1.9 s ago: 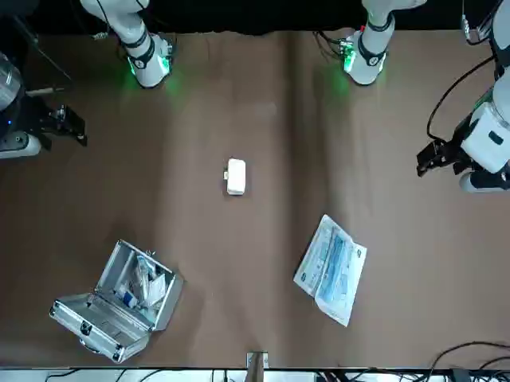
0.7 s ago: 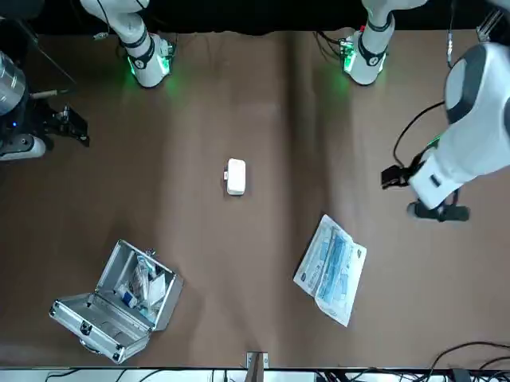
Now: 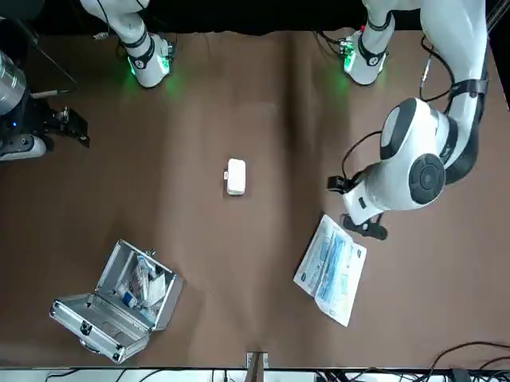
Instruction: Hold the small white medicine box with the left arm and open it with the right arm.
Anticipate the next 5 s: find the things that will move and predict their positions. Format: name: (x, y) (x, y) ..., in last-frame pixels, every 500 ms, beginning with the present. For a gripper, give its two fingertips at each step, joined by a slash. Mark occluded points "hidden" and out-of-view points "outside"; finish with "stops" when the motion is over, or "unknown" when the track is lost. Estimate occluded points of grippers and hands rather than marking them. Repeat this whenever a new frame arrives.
left gripper: (88, 147)/(89, 145) (88, 146)/(89, 144) (88, 146)/(89, 144) (88, 147)/(89, 144) (88, 147)/(89, 145) (106, 154)/(107, 151) (137, 168)/(138, 165) (164, 178)/(165, 176) (174, 178)/(176, 176) (188, 180)/(190, 177) (196, 177)/(197, 175)
right gripper: (328, 187)/(328, 189) (302, 180)/(302, 183) (295, 186)/(295, 190) (292, 188)/(293, 206) (289, 190)/(290, 222) (283, 190)/(279, 224) (276, 188)/(267, 219) (267, 186)/(257, 215) (258, 187)/(249, 214) (252, 186)/(243, 211) (248, 182)/(240, 207)

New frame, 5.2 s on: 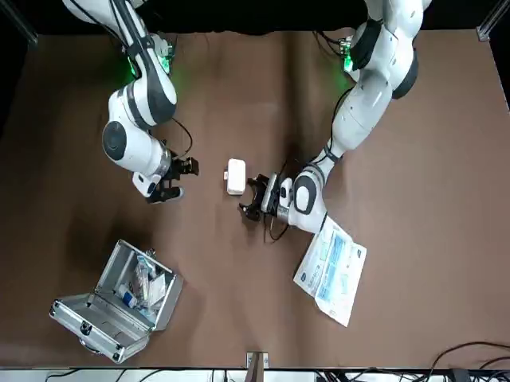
left gripper: (197, 175)/(198, 173) (202, 174)/(204, 172) (208, 176)/(209, 174) (215, 175)/(216, 173) (222, 174)/(222, 171) (225, 172)/(225, 170) (227, 169)/(227, 167) (229, 168)/(229, 165) (231, 165)/(231, 163) (233, 163)/(233, 161) (239, 161)/(238, 158)
right gripper: (247, 181)/(239, 205) (244, 178)/(237, 203) (243, 175)/(236, 200) (244, 170)/(236, 195) (244, 171)/(236, 195) (244, 175)/(238, 195) (244, 181)/(239, 194) stops

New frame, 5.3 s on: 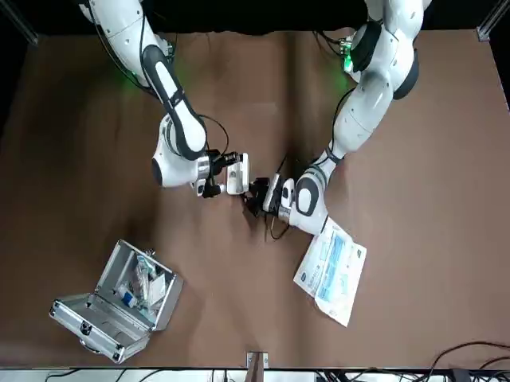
left gripper: (242, 160)/(241, 157) (243, 160)/(242, 157) (243, 160)/(242, 157) (244, 161)/(244, 158) (249, 165)/(248, 162) (253, 167)/(252, 164) (255, 171)/(254, 168) (256, 172)/(256, 169) (257, 173)/(256, 170) (257, 176)/(257, 173) (250, 181)/(250, 178)
right gripper: (245, 183)/(241, 194) (245, 182)/(240, 196) (246, 180)/(239, 197) (256, 183)/(247, 207) (282, 194)/(273, 223) (308, 207)/(302, 239) (342, 214)/(340, 253) (355, 211)/(353, 253) (358, 208)/(358, 247) (362, 211)/(365, 240) (364, 215)/(373, 232)

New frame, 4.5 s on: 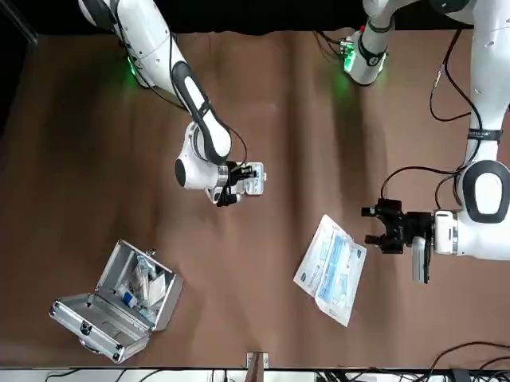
left gripper: (257, 176)/(257, 173) (249, 181)/(249, 178) (232, 181)/(231, 178) (198, 190)/(197, 187) (169, 195)/(168, 191) (145, 188)/(144, 185) (115, 172)/(116, 169) (87, 156)/(88, 152) (63, 137)/(65, 134) (52, 114)/(53, 111) (48, 112)/(49, 109)
right gripper: (362, 212)/(365, 240) (365, 215)/(373, 231) (371, 217)/(371, 220) (377, 211)/(377, 214) (390, 198)/(391, 201) (392, 170)/(393, 173) (403, 173)/(404, 176) (411, 175)/(413, 177) (419, 168)/(421, 170) (420, 168)/(422, 170) (425, 169)/(427, 172)

